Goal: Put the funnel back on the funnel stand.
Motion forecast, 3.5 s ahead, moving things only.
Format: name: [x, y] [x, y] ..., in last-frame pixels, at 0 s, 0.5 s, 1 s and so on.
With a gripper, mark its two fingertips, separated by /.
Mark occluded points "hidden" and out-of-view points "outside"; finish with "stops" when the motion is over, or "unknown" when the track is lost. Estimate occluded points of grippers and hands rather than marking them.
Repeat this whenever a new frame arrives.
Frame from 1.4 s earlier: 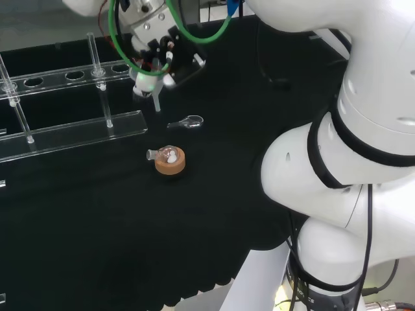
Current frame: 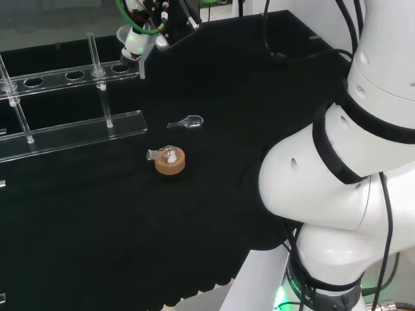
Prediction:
translucent plastic funnel: [137, 47] [133, 43] [128, 38] [123, 34] [121, 45] [120, 55] [119, 64] [119, 66]
robot gripper: [127, 61]/[131, 47] [123, 56]/[127, 42] [118, 51]/[123, 38] [114, 45]/[119, 33] [114, 56]/[118, 43] [114, 67]/[117, 54] [107, 71]/[114, 54] [110, 63]/[117, 46]

